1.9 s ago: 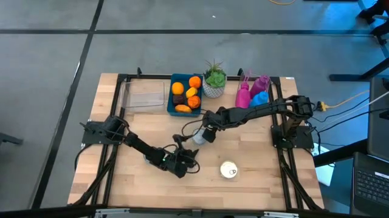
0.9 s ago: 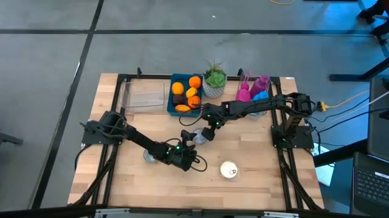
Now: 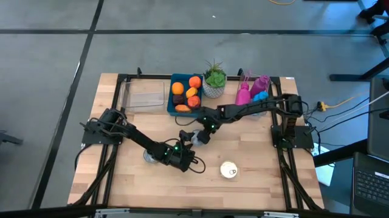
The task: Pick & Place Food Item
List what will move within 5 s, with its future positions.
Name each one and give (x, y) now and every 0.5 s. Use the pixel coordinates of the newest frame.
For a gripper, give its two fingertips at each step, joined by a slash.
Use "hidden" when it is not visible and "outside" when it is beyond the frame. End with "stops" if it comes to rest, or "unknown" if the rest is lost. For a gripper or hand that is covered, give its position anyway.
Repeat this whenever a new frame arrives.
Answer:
silver can with blue label: (197, 139) (195, 142) (193, 144) stops
robot's left gripper: (192, 130)/(189, 139) (192, 131)/(189, 141) (191, 132)/(189, 142) (191, 130)/(190, 140) (191, 129)/(190, 140) (189, 128)/(191, 140) (188, 130)/(191, 141) (187, 129)/(191, 142) (187, 130)/(191, 142) (186, 133)/(190, 146) (186, 137)/(190, 150)
robot's right gripper: (198, 140)/(204, 132) (192, 143)/(196, 136) (190, 148)/(193, 140) (189, 148)/(191, 140) (189, 149)/(191, 141) (188, 149)/(190, 141) (189, 150)/(190, 142) (190, 153)/(190, 145) (189, 152)/(190, 143) (188, 150)/(189, 142) (188, 149)/(190, 140)

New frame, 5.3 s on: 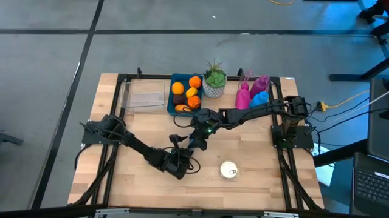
robot's left gripper: (186, 139)/(190, 152) (185, 141)/(189, 154) (185, 141)/(189, 154) (181, 141)/(186, 154) (178, 139)/(177, 153) (184, 127)/(175, 139) (195, 132)/(182, 141) (198, 131)/(184, 138) (201, 137)/(188, 143) (201, 140)/(190, 145) (199, 141)/(191, 144)
robot's right gripper: (188, 148)/(190, 139) (187, 145)/(189, 136) (185, 144)/(187, 135) (188, 137)/(192, 127) (195, 133)/(201, 121) (213, 140)/(222, 128) (222, 160)/(232, 149) (227, 167)/(235, 155) (228, 170)/(236, 157) stops

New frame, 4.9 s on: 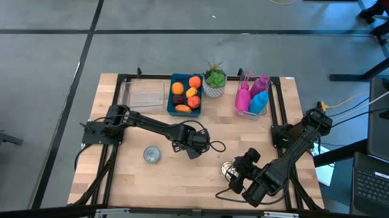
silver can with blue label: hidden hidden hidden hidden (160, 78) (157, 85) (153, 92) (155, 96) stops
robot's left gripper: (199, 141)/(191, 144) (196, 141)/(192, 143) (197, 126)/(194, 129) (181, 89)/(181, 94) (154, 77)/(157, 80) (148, 81)/(151, 83) (147, 90)/(150, 91) (152, 96)/(156, 96) (152, 93)/(157, 94) (145, 84)/(152, 86) (159, 76)/(163, 85)

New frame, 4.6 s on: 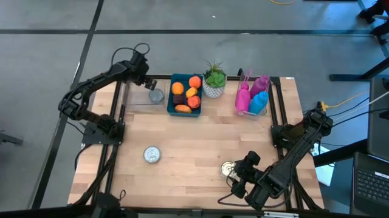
can with gold pull-tab lid: (229, 170) (229, 170) (229, 170) (229, 170) (229, 170) (229, 170) (229, 170) (229, 170) (226, 168) (223, 167) (220, 165)
robot's left gripper: (143, 81)/(150, 83) (159, 87)/(162, 97) (159, 132)/(160, 142) (202, 164)/(200, 175) (210, 169)/(208, 178) (214, 159)/(212, 168) (216, 160)/(213, 168) (221, 161)/(218, 168) (217, 161)/(214, 167) (215, 160)/(212, 166) (211, 157)/(209, 164)
robot's right gripper: (228, 176)/(235, 162) (227, 174)/(234, 160) (223, 161)/(231, 149) (246, 161)/(259, 154) (239, 168)/(251, 163) (229, 169)/(240, 163) (225, 169)/(237, 164) (222, 172)/(232, 167) (215, 172)/(224, 166) (213, 174)/(222, 167) (207, 177)/(215, 169)

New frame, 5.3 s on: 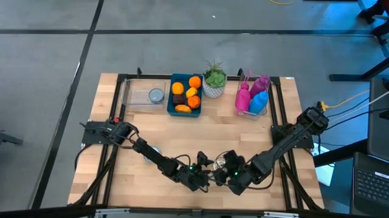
can with gold pull-tab lid: (221, 166) (221, 165) (215, 168) (214, 169) (213, 171) (212, 174) (212, 177) (213, 182) hidden hidden hidden
robot's left gripper: (210, 155)/(208, 163) (209, 151)/(208, 158) (208, 150)/(207, 157) (207, 150)/(206, 157) (200, 150)/(197, 155) (205, 177)/(201, 184) (204, 173)/(201, 180) (189, 156)/(189, 166) (181, 147)/(182, 158) stops
robot's right gripper: (211, 172)/(221, 166) (225, 165)/(238, 161) (217, 170)/(228, 165) (207, 174)/(217, 168) (211, 172)/(222, 166) (216, 177)/(226, 171) (216, 192)/(225, 185) (209, 194)/(218, 185) (208, 198)/(219, 189) (209, 197)/(220, 188) (209, 192)/(220, 184)

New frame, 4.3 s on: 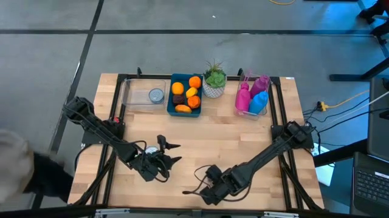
robot's left gripper: (180, 147)/(181, 157) (180, 147)/(181, 157) (184, 147)/(184, 157) (186, 147)/(186, 158) (185, 146)/(185, 156) (182, 145)/(183, 155) (186, 142)/(186, 151) (204, 127)/(203, 134) (202, 134)/(201, 141) (200, 137)/(199, 144) (195, 137)/(195, 144)
robot's right gripper: (206, 193)/(217, 184) (210, 198)/(221, 190) (217, 198)/(228, 190) (223, 201)/(236, 194) (215, 188)/(226, 181) (204, 167)/(214, 158) (202, 157)/(212, 148) (215, 154)/(227, 145) (221, 144)/(233, 137) (216, 138)/(227, 131) (214, 135)/(225, 128)

